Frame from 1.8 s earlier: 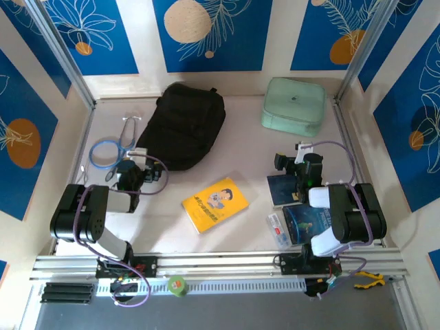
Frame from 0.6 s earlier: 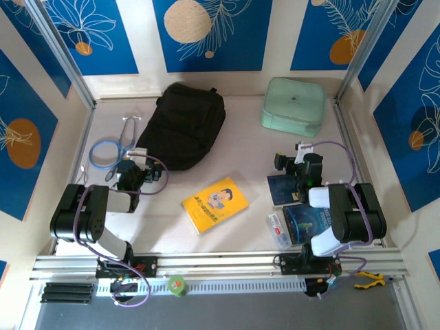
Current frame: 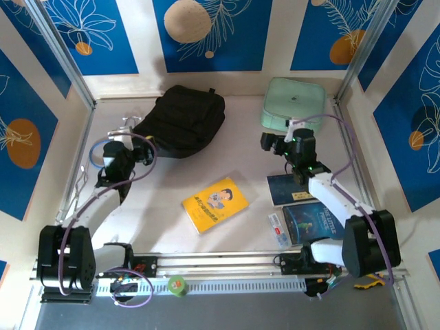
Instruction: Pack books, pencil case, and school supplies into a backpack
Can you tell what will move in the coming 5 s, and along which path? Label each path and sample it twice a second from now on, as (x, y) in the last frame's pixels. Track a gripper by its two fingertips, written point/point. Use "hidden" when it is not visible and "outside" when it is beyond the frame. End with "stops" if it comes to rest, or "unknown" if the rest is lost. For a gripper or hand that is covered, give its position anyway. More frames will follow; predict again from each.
black backpack: (181, 122) (182, 127) (183, 131) (192, 137) (203, 145) stops
left gripper: (151, 137)/(146, 145) (156, 143)/(150, 152) (164, 150)/(156, 160) (187, 150)/(179, 160) (212, 160)/(202, 168) (219, 163)/(210, 169) (221, 162)/(215, 169) (223, 162)/(219, 169) (226, 166)/(223, 170) (227, 168)/(225, 170) (222, 170)/(221, 172)
right gripper: (262, 140)/(269, 146) (232, 136)/(239, 141) (209, 133)/(214, 138) (218, 143)/(220, 146) (228, 160)/(230, 163) (230, 166)/(232, 168) (230, 168)/(232, 171) stops

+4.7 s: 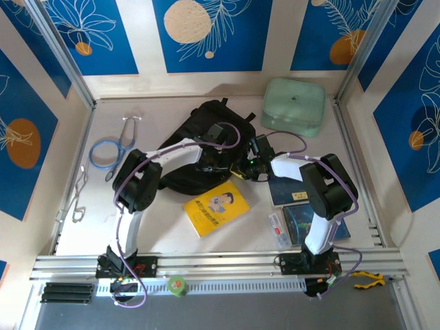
left gripper: (227, 168)/(225, 170) (219, 172)/(217, 173) (210, 175)/(209, 177) (202, 178)/(201, 180) (188, 177)/(187, 180) (208, 173)/(201, 177) (209, 172)/(201, 176) (209, 170)/(201, 174) (209, 168)/(202, 172) (208, 167)/(201, 172) (192, 172)/(190, 175)
right gripper: (230, 170)/(232, 173) (229, 170)/(231, 173) (227, 170)/(229, 173) (225, 170)/(228, 173) (230, 168)/(231, 171) (230, 168)/(231, 171) (226, 166)/(230, 170) (223, 163)/(229, 169) (220, 163)/(227, 170) (219, 166)/(225, 173) (219, 164)/(222, 167)

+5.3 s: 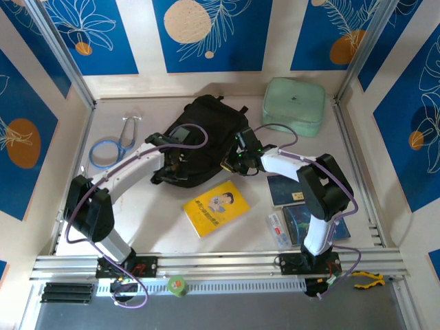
black backpack: (201, 141) (196, 134) (200, 134) (202, 134) (203, 134) (205, 132) (210, 129) stops
left gripper: (182, 175)/(180, 177) (190, 168)/(181, 169) (200, 163)/(192, 166) (200, 163)/(194, 166) (189, 168)/(186, 170) (193, 173)/(189, 172) (211, 169)/(206, 169) (216, 168)/(213, 169) (211, 171)/(209, 172) (202, 171)/(200, 171) (194, 166)/(192, 168)
right gripper: (221, 164)/(223, 166) (217, 144)/(224, 148) (215, 151)/(226, 162) (215, 158)/(222, 165) (218, 160)/(221, 163) (225, 152)/(229, 156) (236, 152)/(244, 161) (233, 156)/(243, 169) (228, 159)/(235, 168) (228, 162)/(232, 167) (228, 162)/(231, 166)

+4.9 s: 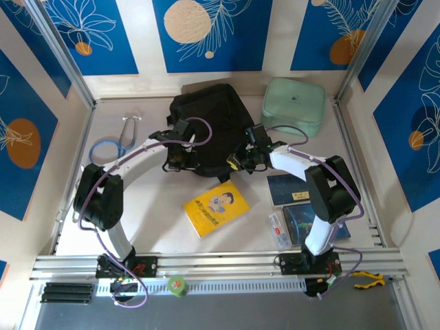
black backpack: (212, 130) (213, 132) (213, 133) (203, 131) (190, 128) stops
yellow book: (216, 208) (216, 208) (216, 208) (216, 208) (216, 208) (216, 208) (221, 204) (228, 198) (232, 195) stops
left gripper: (195, 167)/(192, 168) (191, 162)/(189, 164) (184, 156)/(182, 157) (173, 150)/(170, 152) (170, 147)/(163, 151) (174, 139)/(164, 148) (180, 132)/(167, 144) (201, 149)/(188, 158) (225, 174)/(214, 179) (228, 180)/(218, 184) (227, 184)/(218, 187)
right gripper: (228, 162)/(231, 166) (229, 162)/(232, 166) (228, 163)/(231, 166) (218, 161)/(220, 164) (209, 163)/(220, 169) (215, 187)/(231, 192) (225, 195)/(239, 199) (233, 192)/(247, 197) (239, 194)/(252, 200) (239, 197)/(250, 204) (241, 197)/(250, 203)

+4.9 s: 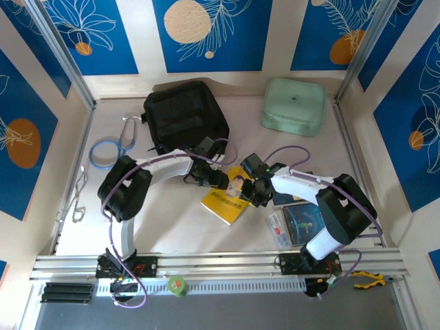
yellow book: (232, 195) (234, 195) (234, 195) (231, 191) (231, 191) (231, 190) (232, 190) (233, 180) (233, 162) (215, 130) (213, 119)
left gripper: (228, 184)/(218, 186) (226, 186)/(216, 190) (224, 188)/(215, 192) (224, 187)/(213, 192) (221, 187)/(211, 192) (221, 189)/(211, 194) (220, 191)/(215, 195) (220, 182)/(217, 186) (220, 167)/(218, 170) (206, 136)/(205, 140) (206, 126)/(205, 130)
right gripper: (241, 197)/(250, 204) (244, 194)/(251, 199) (247, 190)/(252, 195) (244, 187)/(250, 192) (243, 187)/(249, 192) (243, 186)/(249, 192) (244, 186)/(251, 191) (247, 179)/(255, 186) (250, 167)/(261, 178) (242, 148)/(247, 166) (229, 135)/(229, 154)

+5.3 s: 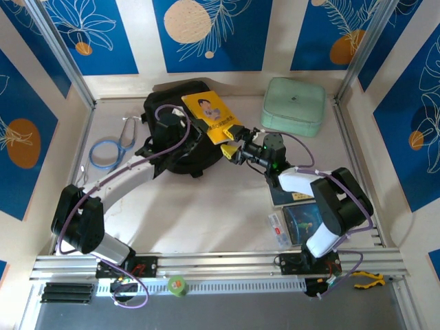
black backpack: (187, 128) (187, 128) (187, 128) (187, 128) (187, 132) (188, 148) stops
yellow book: (212, 118) (213, 121) (228, 129) (247, 137) (259, 145) (268, 146) (271, 149) stops
left gripper: (206, 125)/(204, 129) (206, 128)/(203, 134) (210, 136)/(203, 144) (216, 152)/(206, 157) (225, 170)/(214, 172) (238, 185)/(226, 186) (232, 173)/(223, 175) (232, 168)/(225, 170) (231, 168)/(226, 171) (228, 171)/(226, 173) (223, 161)/(221, 163)
right gripper: (225, 131)/(223, 148) (226, 135)/(225, 143) (239, 140)/(238, 145) (256, 147)/(256, 151) (266, 154)/(266, 158) (274, 155)/(274, 159) (276, 158)/(276, 162) stops

